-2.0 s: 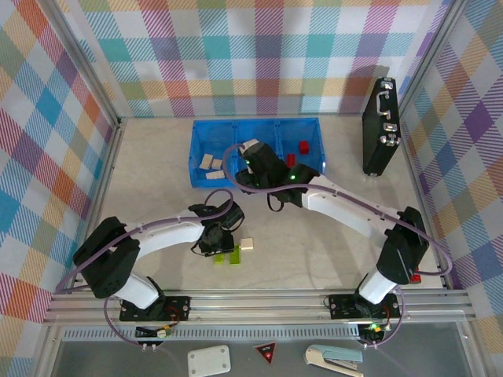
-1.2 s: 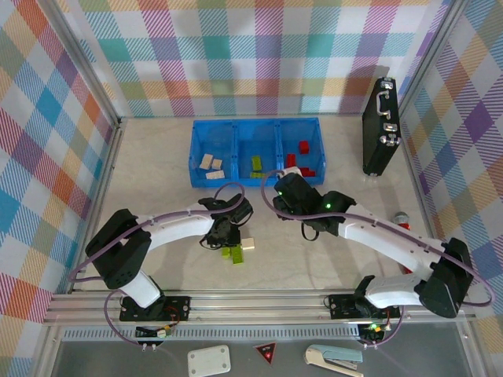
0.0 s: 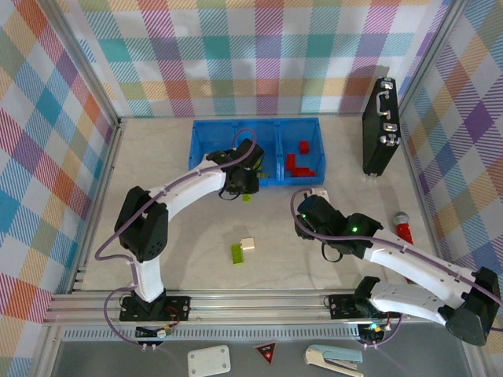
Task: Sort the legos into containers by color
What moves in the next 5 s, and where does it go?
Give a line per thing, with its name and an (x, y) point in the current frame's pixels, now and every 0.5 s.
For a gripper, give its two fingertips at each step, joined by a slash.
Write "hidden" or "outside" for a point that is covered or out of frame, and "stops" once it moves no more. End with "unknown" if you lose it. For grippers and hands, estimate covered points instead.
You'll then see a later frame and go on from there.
lime green lego brick: (246, 194) (254, 175) (261, 164) stops
robot's left gripper: (243, 188)/(250, 188) (252, 164)/(258, 164) (261, 154)/(266, 154) (261, 159)/(268, 158) (260, 158)/(268, 156) (249, 159)/(258, 157) (218, 170)/(228, 168) (205, 199)/(216, 198) (211, 233)/(225, 231) (224, 249)/(239, 247) (230, 256)/(243, 254)
robot's right gripper: (300, 221)/(313, 219) (303, 223)/(317, 221) (305, 224)/(319, 223) (307, 225)/(321, 223) (306, 225)/(320, 224) (291, 224)/(304, 221) (268, 233)/(281, 227) (264, 240)/(271, 229) (259, 238)/(264, 225) (267, 225)/(274, 213) (271, 216)/(279, 203)

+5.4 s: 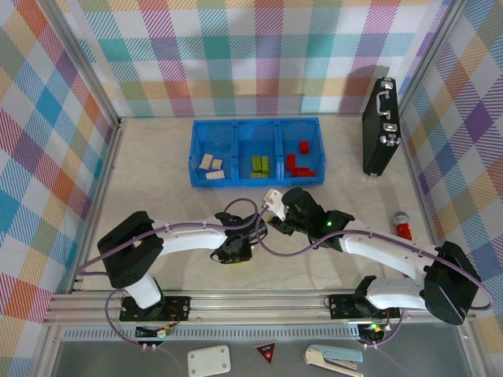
lime green lego brick: (237, 254) (236, 235) (235, 214) (241, 191) (250, 167) (253, 163) (254, 163) (250, 163) (245, 162) hidden (244, 162)
robot's left gripper: (230, 257)/(241, 256) (226, 255)/(236, 254) (225, 226)/(235, 224) (238, 191)/(247, 190) (245, 166)/(254, 166) (244, 161)/(254, 161) (243, 161)/(256, 160) (245, 156)/(258, 155) (239, 172)/(253, 171) (232, 203)/(247, 203) (236, 233)/(252, 233)
robot's right gripper: (272, 217)/(280, 204) (270, 223)/(278, 210) (272, 235)/(280, 222) (281, 233)/(290, 219) (292, 231)/(303, 219) (297, 232)/(309, 219) (298, 232)/(310, 220) (298, 232)/(310, 220) (295, 232)/(307, 219) (292, 234)/(304, 220) (290, 234)/(302, 220)

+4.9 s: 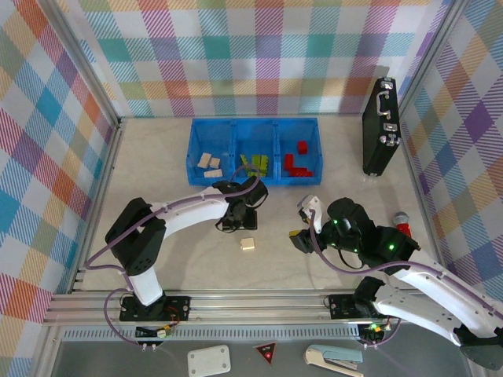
cream square lego brick: (248, 243) (248, 243) (248, 243) hidden hidden hidden hidden hidden hidden hidden (217, 172)
robot's left gripper: (234, 225)/(250, 225) (240, 240)/(257, 239) (239, 247)/(253, 246) (239, 247)/(252, 246) (238, 239)/(251, 238) (223, 214)/(235, 213) (211, 183)/(223, 181) (207, 170)/(218, 169) (208, 174)/(221, 173) (204, 168)/(218, 166) (175, 180)/(199, 176)
robot's right gripper: (291, 234)/(302, 220) (290, 234)/(301, 220) (290, 234)/(301, 220) (290, 234)/(301, 220) (290, 234)/(302, 220) (291, 233)/(302, 219) (293, 233)/(306, 220) (298, 231)/(310, 217) (299, 230)/(312, 216) (300, 222)/(319, 206) (303, 204)/(333, 191)

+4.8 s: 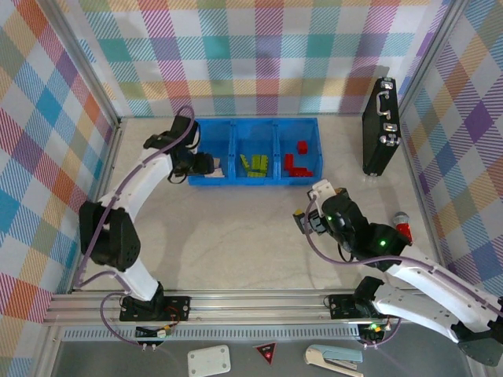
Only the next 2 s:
robot's left gripper: (189, 170)/(207, 168) (154, 192)/(183, 186) (144, 194)/(172, 188) (153, 186)/(180, 182) (160, 186)/(186, 183)
robot's right gripper: (300, 210)/(329, 194) (321, 193)/(352, 188) (332, 187)/(361, 188) (332, 182)/(360, 182) (332, 181)/(358, 181)

